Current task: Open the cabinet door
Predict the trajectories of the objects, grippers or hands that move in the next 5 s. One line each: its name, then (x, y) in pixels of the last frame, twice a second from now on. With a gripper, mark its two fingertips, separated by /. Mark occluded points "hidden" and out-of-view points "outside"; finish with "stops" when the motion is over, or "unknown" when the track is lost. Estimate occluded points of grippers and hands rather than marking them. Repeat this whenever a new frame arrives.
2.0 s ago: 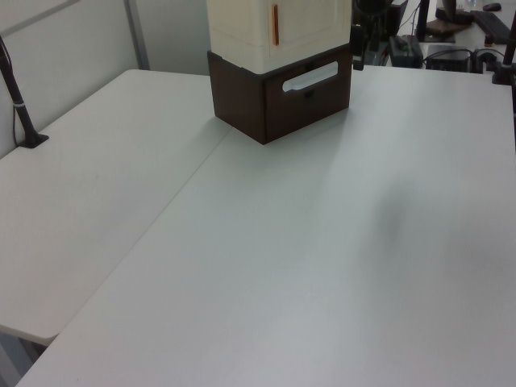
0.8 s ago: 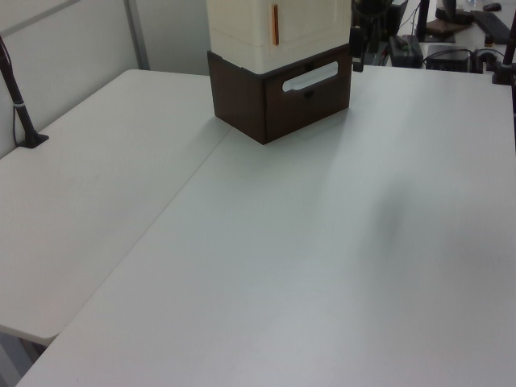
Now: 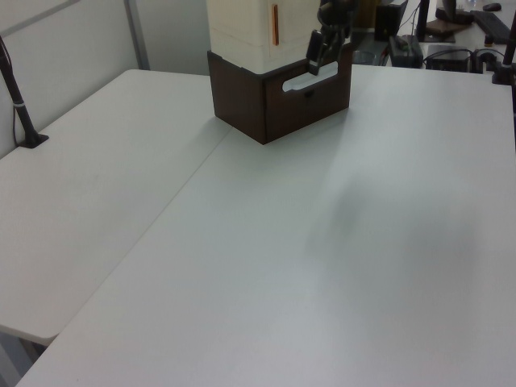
gripper: (331, 57)/(312, 71) (315, 39)/(292, 49) (304, 20)/(280, 28) (294, 5)/(271, 13) (289, 10)/(272, 18) (290, 12)/(272, 19) (288, 12)/(269, 19) (285, 13)/(268, 20) (280, 14)/(268, 19) (275, 16)/(272, 18) (279, 18)/(275, 19)

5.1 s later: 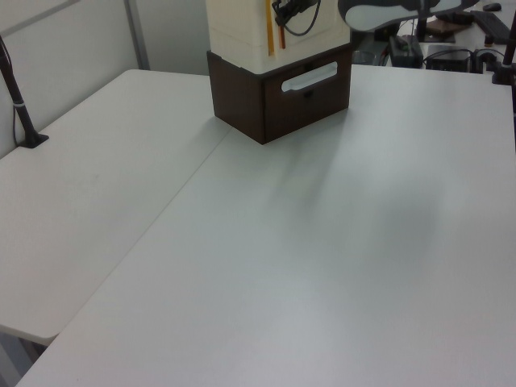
cream cabinet door with orange handle: (312, 19) (317, 21) (320, 22) (321, 22) (321, 22) (322, 22) (322, 22) (344, 23) (375, 18) (387, 14) (388, 13)
gripper: (284, 20)/(280, 21) (307, 38)/(292, 43) (325, 35)/(299, 47) (309, 4)/(282, 12) outside outside outside outside/(310, 13) outside/(346, 11) (362, 28)/(348, 44) (369, 46)/(354, 62)

